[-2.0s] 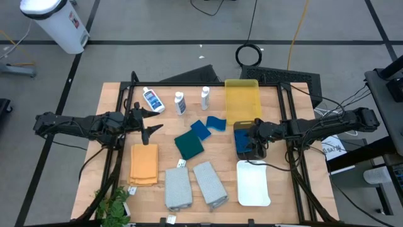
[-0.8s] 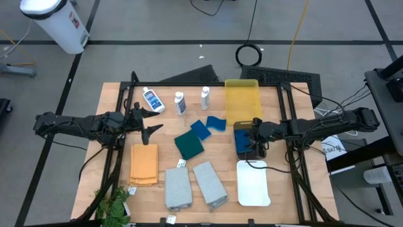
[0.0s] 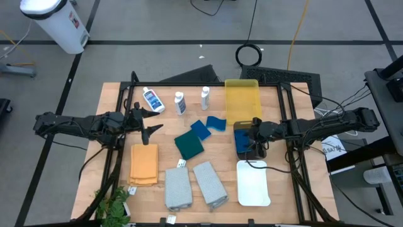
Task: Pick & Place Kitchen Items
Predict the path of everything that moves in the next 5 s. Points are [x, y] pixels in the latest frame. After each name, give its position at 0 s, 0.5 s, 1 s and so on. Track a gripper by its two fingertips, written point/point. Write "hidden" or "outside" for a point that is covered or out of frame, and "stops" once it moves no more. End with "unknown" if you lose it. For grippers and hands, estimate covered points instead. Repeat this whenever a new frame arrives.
blue wavy sponge: [200, 130] [200, 130] [200, 130] [200, 130] [200, 130] [200, 130] [201, 130] [202, 130] [205, 133] [210, 139] [212, 143]
robot's left gripper: [160, 113]/[164, 125] [160, 113]/[164, 125] [161, 111]/[164, 122] [175, 116]/[179, 125] [195, 122]/[200, 131] [194, 124]/[200, 130] [196, 127]/[198, 129] [197, 125]/[197, 126] [199, 124]/[199, 124] [208, 132]/[208, 132] [211, 136]/[211, 136]
robot's right gripper: [243, 144]/[243, 136] [240, 143]/[240, 135] [236, 141]/[236, 132] [235, 141]/[235, 132] [235, 141]/[235, 132] [236, 141]/[235, 132] [236, 141]/[235, 132] [236, 141]/[235, 132] [234, 140]/[234, 131] [226, 138]/[226, 130] [217, 145]/[217, 137]

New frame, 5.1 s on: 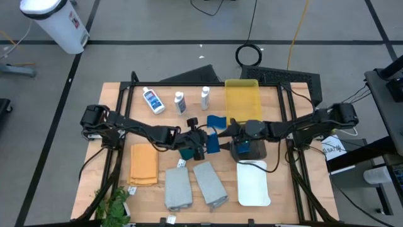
blue wavy sponge: [212, 143] [212, 144] [212, 145] [219, 143] [227, 139] [240, 142] [243, 145] [241, 142] stops
robot's left gripper: [210, 137]/[210, 137] [210, 137]/[210, 137] [210, 139]/[210, 139] [211, 138]/[211, 140] [211, 135]/[214, 145] stops
robot's right gripper: [216, 144]/[216, 136] [212, 136]/[213, 127] [211, 141]/[211, 135] [213, 139]/[213, 138] [224, 135]/[224, 135] [244, 139]/[244, 139] [244, 142]/[244, 142] [242, 138]/[242, 137] [241, 134]/[241, 132] [240, 131]/[242, 122] [236, 136]/[236, 129]

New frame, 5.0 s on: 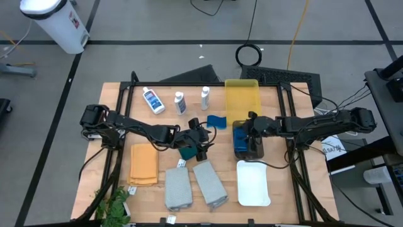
blue wavy sponge: [217, 122] [217, 122] [214, 124] [210, 128] [206, 132] [206, 132] [207, 131] [207, 131] [209, 130] [213, 135] [214, 135]
robot's left gripper: [212, 132]/[215, 143] [212, 127]/[215, 138] [215, 120]/[218, 129] [213, 124]/[216, 132] [202, 131]/[204, 140] [206, 129]/[208, 139] [205, 130]/[207, 138] [206, 131]/[206, 132] [209, 130]/[210, 131] [212, 135]/[213, 135] [213, 136]/[213, 136]
robot's right gripper: [236, 136]/[236, 129] [236, 135]/[236, 131] [236, 135]/[236, 131] [236, 135]/[236, 131] [236, 135]/[236, 131] [236, 135]/[236, 131] [236, 135]/[236, 131] [236, 135]/[236, 131] [231, 135]/[231, 130] [219, 143]/[219, 134] [217, 139]/[217, 135]

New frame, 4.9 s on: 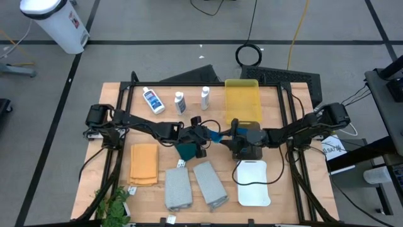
blue wavy sponge: [213, 136] [219, 134] [226, 132] [240, 125] [242, 128] [241, 134] [240, 135] [239, 138] stops
robot's right gripper: [217, 140]/[217, 135] [219, 137]/[219, 136] [233, 132]/[233, 132] [247, 126]/[247, 126] [250, 128]/[250, 128] [246, 138]/[246, 136] [245, 140]/[246, 136] [242, 144]/[242, 137] [251, 137]/[251, 136] [247, 144]/[247, 144] [246, 139]/[246, 139]

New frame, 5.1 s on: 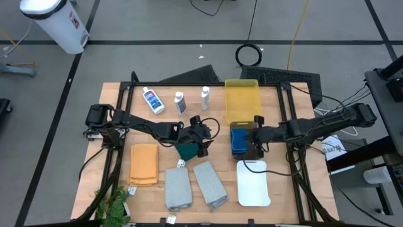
robot's left gripper: [212, 130]/[214, 140] [212, 130]/[214, 140] [212, 130]/[214, 140] [212, 130]/[214, 140] [212, 130]/[214, 140] [212, 130]/[214, 140] [206, 131]/[208, 140] [188, 145]/[187, 154] [187, 141]/[191, 149] [196, 144]/[198, 152] [200, 136]/[197, 145]
robot's right gripper: [244, 137]/[244, 137] [240, 143]/[240, 143] [242, 141]/[242, 141] [239, 131]/[239, 131] [241, 134]/[241, 134] [239, 132]/[239, 131] [239, 132]/[240, 126] stops

